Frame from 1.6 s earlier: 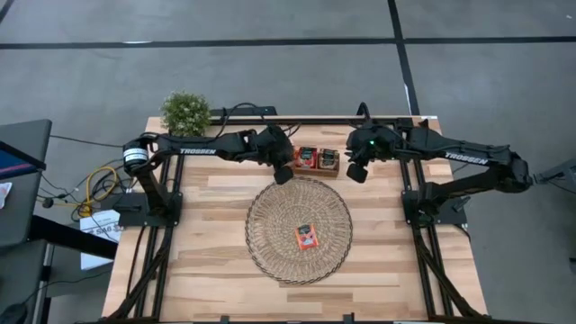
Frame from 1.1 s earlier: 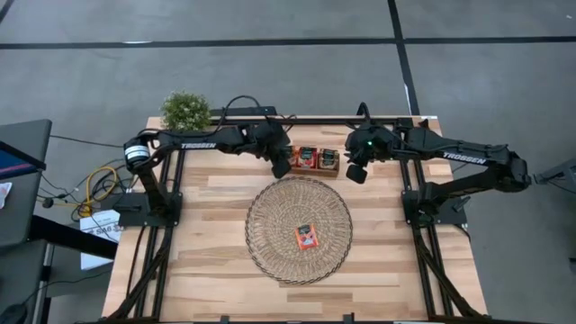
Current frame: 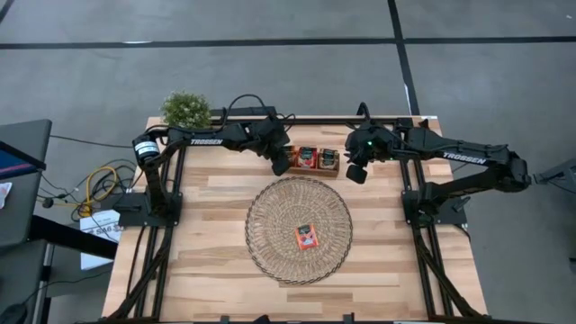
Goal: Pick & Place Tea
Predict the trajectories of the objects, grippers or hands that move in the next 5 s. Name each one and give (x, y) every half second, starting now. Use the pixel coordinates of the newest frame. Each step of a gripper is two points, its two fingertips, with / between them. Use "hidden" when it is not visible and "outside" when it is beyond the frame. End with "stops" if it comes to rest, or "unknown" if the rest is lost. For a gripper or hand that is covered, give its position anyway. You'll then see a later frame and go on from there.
robot's left gripper: (287, 156)/(287, 156) (286, 156)/(286, 156) (283, 149)/(287, 156) (278, 143)/(282, 150) (290, 183)/(291, 192) (296, 208)/(296, 216) (302, 219)/(303, 227) stops
robot's right gripper: (344, 154)/(346, 151) (344, 154)/(346, 151) (344, 154)/(346, 151) (343, 157)/(344, 154) (342, 160)/(344, 156) (341, 165)/(342, 161) (349, 162)/(350, 159) (370, 172)/(370, 169) (374, 180)/(374, 177) stops

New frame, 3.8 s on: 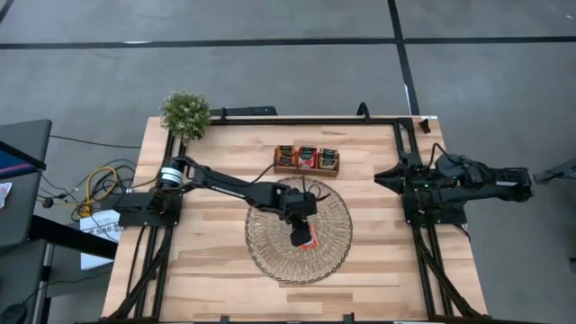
orange tea packet: (306, 237) (306, 237) (306, 237) (306, 237) (305, 237) (305, 237) (306, 235) hidden hidden (305, 162) (300, 160)
robot's left gripper: (307, 220)/(309, 228) (303, 220)/(304, 228) (303, 219)/(305, 228) (303, 220)/(305, 229) (300, 222)/(302, 231) (299, 222)/(301, 229) (302, 225)/(302, 225) (309, 212)/(309, 212) (299, 176)/(299, 176) (293, 156)/(293, 156) (290, 156)/(290, 156)

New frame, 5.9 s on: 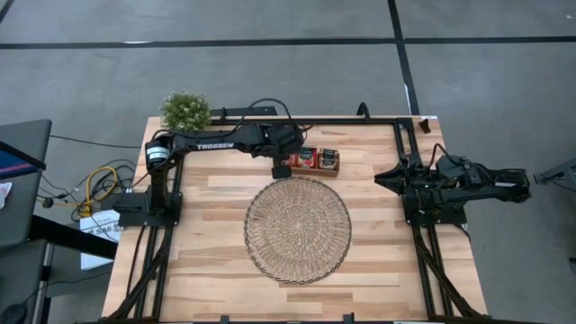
robot's left gripper: (286, 152)/(286, 152) (289, 152)/(289, 152) (289, 154)/(289, 154) (289, 153)/(289, 153) (289, 153)/(289, 153) (285, 155)/(285, 155) (285, 154)/(285, 154) (283, 151)/(285, 158) (281, 141)/(283, 151) (291, 146)/(293, 156) (288, 150)/(290, 159)

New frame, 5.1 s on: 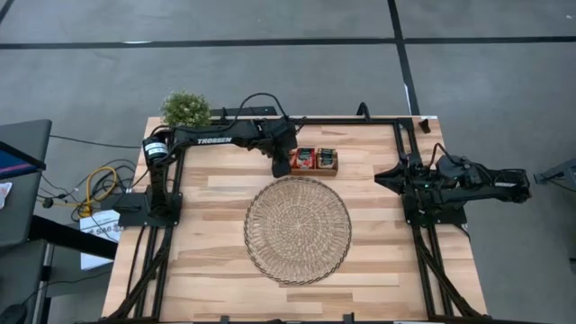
robot's left gripper: (286, 151)/(288, 161) (284, 149)/(287, 159) (285, 142)/(288, 152) (282, 145)/(285, 154) (276, 143)/(279, 153) (273, 137)/(277, 146) (283, 146)/(284, 156) (283, 151)/(283, 161) (282, 152)/(283, 162) (282, 154)/(282, 158) (282, 155)/(282, 156)

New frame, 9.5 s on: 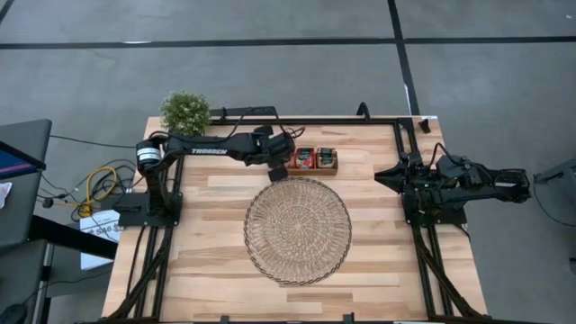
robot's left gripper: (279, 150)/(280, 156) (248, 152)/(253, 158) (233, 173)/(236, 179) (228, 168)/(230, 174) (232, 180)/(233, 186) (232, 180)/(233, 187) (231, 178)/(233, 184) (231, 180)/(233, 186) (230, 179)/(232, 185) (226, 175)/(227, 180) (224, 174)/(225, 179)
robot's right gripper: (374, 178)/(374, 175) (374, 178)/(374, 175) (374, 183)/(374, 180) (382, 182)/(381, 179) (376, 199)/(374, 195) (368, 199)/(367, 195) (364, 202)/(363, 197) stops

